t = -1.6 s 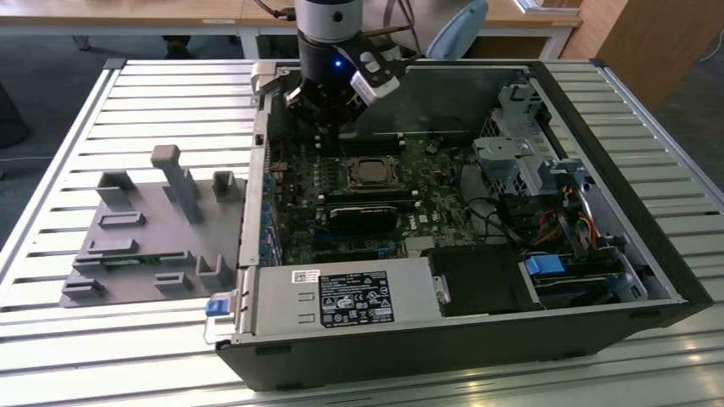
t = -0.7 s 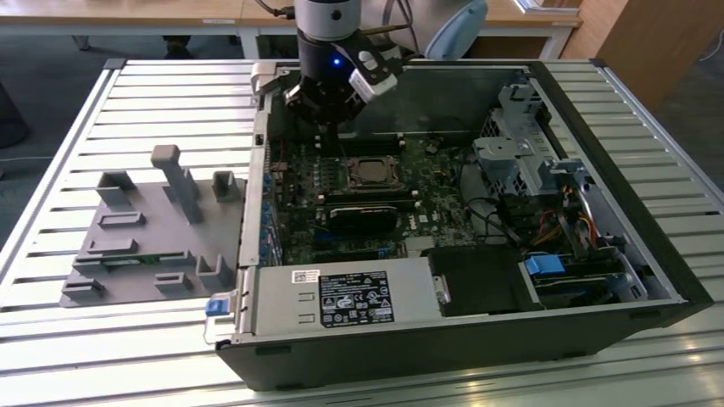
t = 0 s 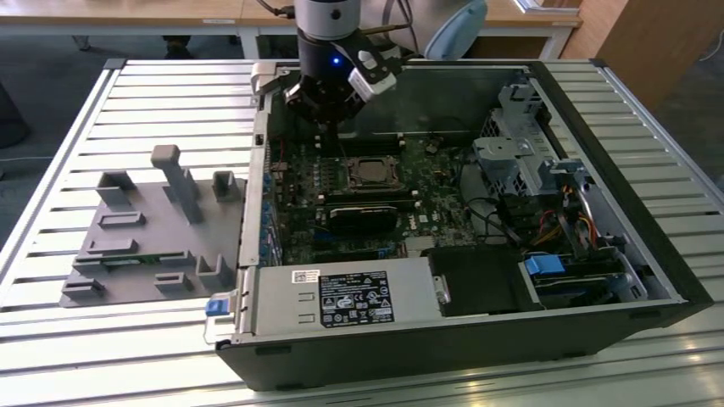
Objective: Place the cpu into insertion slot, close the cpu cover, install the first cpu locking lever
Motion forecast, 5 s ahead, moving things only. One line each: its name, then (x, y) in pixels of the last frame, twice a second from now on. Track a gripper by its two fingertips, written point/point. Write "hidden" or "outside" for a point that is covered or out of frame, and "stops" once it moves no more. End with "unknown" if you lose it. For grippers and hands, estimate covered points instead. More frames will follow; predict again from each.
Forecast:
thin metal CPU locking lever: (342, 147) (342, 147) (342, 147) (342, 147) (342, 147) (345, 146) (349, 145) (355, 145) (363, 148) stops
gripper: (331, 145)/(331, 145) (331, 145)/(330, 145) (329, 145)/(329, 145) (329, 144)/(328, 144) (330, 143)/(329, 143) (335, 142)/(335, 142) (343, 142)/(343, 142) (349, 142)/(348, 142) stops

